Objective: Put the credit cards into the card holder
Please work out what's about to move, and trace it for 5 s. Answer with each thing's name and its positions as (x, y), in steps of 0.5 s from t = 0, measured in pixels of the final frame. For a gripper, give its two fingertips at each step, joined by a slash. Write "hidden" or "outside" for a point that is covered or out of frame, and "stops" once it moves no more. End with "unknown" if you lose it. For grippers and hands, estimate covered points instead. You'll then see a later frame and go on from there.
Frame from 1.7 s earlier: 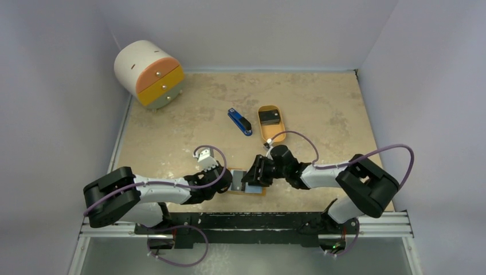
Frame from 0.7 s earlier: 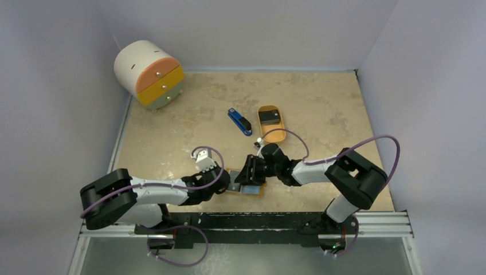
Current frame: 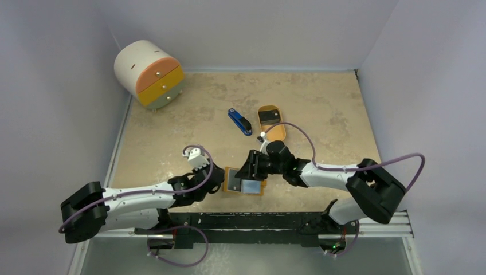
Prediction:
orange card holder with clear sleeves: (244, 182) (244, 182) (243, 182) (243, 181) (242, 181) (240, 180) (237, 180) stops
robot's left gripper: (221, 171)/(223, 170) (232, 162)/(233, 161) (236, 177)/(236, 176) (239, 176)/(240, 176) (240, 176)/(241, 176) (239, 176)/(240, 175) (236, 175)/(237, 175) (231, 175)/(232, 175) stops
robot's right gripper: (236, 176)/(242, 177) (246, 178)/(250, 179) (256, 185)/(262, 186) (258, 187)/(263, 188) (258, 183)/(264, 185) (268, 149)/(274, 152) (273, 120)/(279, 129) (266, 114)/(272, 124) stops

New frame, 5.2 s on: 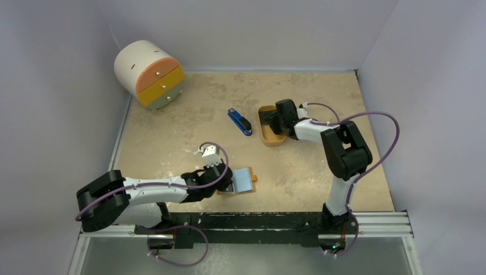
black credit card: (269, 117) (269, 117) (269, 117) (270, 115) (275, 105) (276, 115) (268, 156) (255, 174) (252, 171) stops
robot's right gripper: (268, 118)/(271, 125) (269, 119)/(270, 123) (270, 121)/(271, 123) (271, 120)/(271, 120) (272, 115)/(272, 115) (277, 103)/(277, 103) (275, 161)/(275, 161) (260, 174)/(260, 174) (257, 172)/(257, 172) (257, 168)/(257, 168) (255, 173)/(255, 173)

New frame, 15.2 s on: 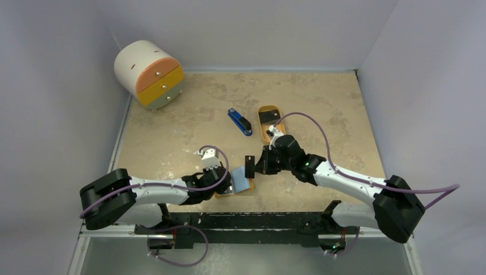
black credit card: (250, 166) (250, 168) (251, 175) (248, 181) (246, 180) (248, 174) (256, 168) (257, 170) (254, 171) (249, 175) (244, 174)
robot's left gripper: (229, 176)/(230, 176) (229, 176)/(230, 176) (229, 176)/(230, 176) (230, 176)/(230, 176) (229, 176)/(230, 176) (223, 174)/(230, 173) (230, 177)/(240, 177) (237, 177)/(240, 177) (237, 177)/(238, 177) (237, 177)/(238, 177) (227, 179)/(233, 178)
robot's right gripper: (254, 169)/(254, 169) (254, 170)/(254, 170) (255, 175)/(255, 175) (255, 184)/(255, 184) (249, 181)/(249, 181) (252, 175)/(252, 175) (260, 170)/(260, 170) (262, 171)/(262, 171) (258, 173)/(258, 173) (253, 176)/(253, 176) (248, 176)/(248, 176)

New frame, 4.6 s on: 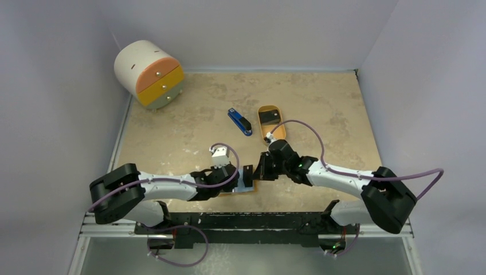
black credit card: (248, 175) (243, 174) (239, 176) (232, 179) (229, 180) (231, 180) (232, 183) (232, 187) (232, 191) (232, 190) (234, 188)
robot's left gripper: (234, 178)/(235, 178) (226, 178)/(233, 177) (219, 175)/(227, 174) (210, 178)/(217, 176) (213, 177)/(217, 176) (214, 181)/(216, 180) (215, 180)/(216, 180) (209, 180)/(212, 179) (209, 184)/(212, 183) stops
robot's right gripper: (252, 177)/(252, 177) (246, 176)/(246, 176) (239, 179)/(239, 179) (233, 178)/(233, 178) (234, 180)/(234, 180) (235, 180)/(235, 180) (236, 184)/(236, 184) (237, 188)/(237, 188) stops

